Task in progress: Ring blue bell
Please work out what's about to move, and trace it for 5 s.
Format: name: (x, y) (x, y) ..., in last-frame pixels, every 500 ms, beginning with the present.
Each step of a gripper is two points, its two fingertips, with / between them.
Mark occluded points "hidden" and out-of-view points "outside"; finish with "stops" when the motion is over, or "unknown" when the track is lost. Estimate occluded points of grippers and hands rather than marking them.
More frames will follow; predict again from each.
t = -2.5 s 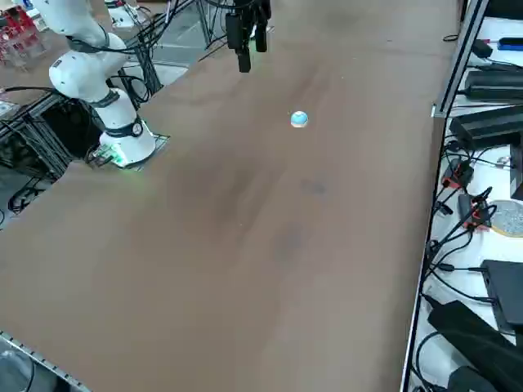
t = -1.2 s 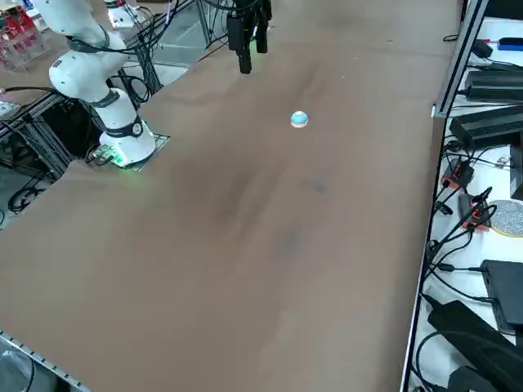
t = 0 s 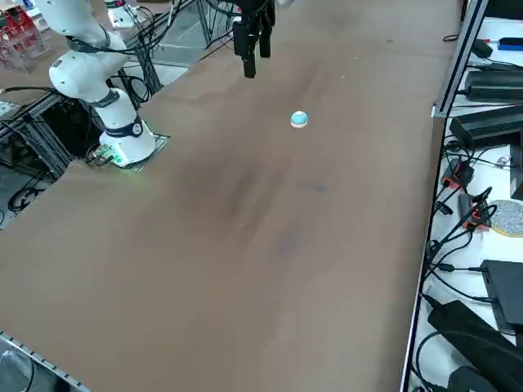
gripper: (249, 77)/(265, 58) (256, 88)/(263, 79) (260, 83)/(260, 83) (261, 82)/(261, 82) (275, 64)/(275, 63) (295, 72)/(295, 72) (300, 90)/(300, 90) (302, 102)/(302, 102) (301, 108)/(302, 108) stops

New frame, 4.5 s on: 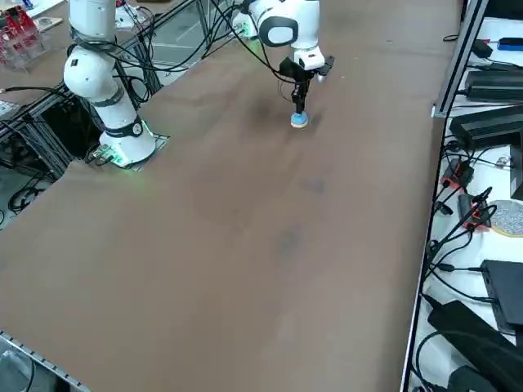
gripper: (300, 112)/(300, 111) (301, 112)/(301, 112) (300, 114)/(300, 114) (301, 115)/(301, 114) (301, 114)/(301, 114) (302, 106)/(302, 106) (301, 82)/(301, 82) (301, 69)/(301, 69) (289, 75)/(296, 70) (272, 87)/(289, 69) (257, 83)/(272, 65)

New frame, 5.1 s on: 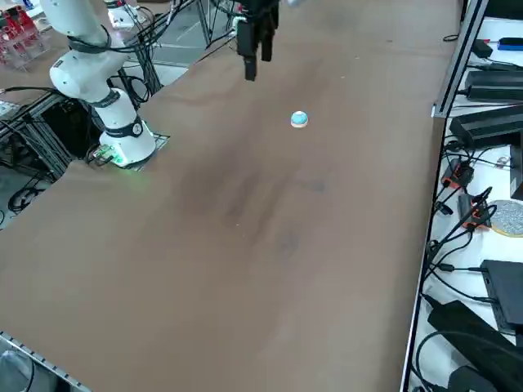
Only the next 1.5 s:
gripper: (250, 80)/(266, 62) (234, 67)/(251, 50) (234, 67)/(250, 50) (240, 62)/(256, 45)

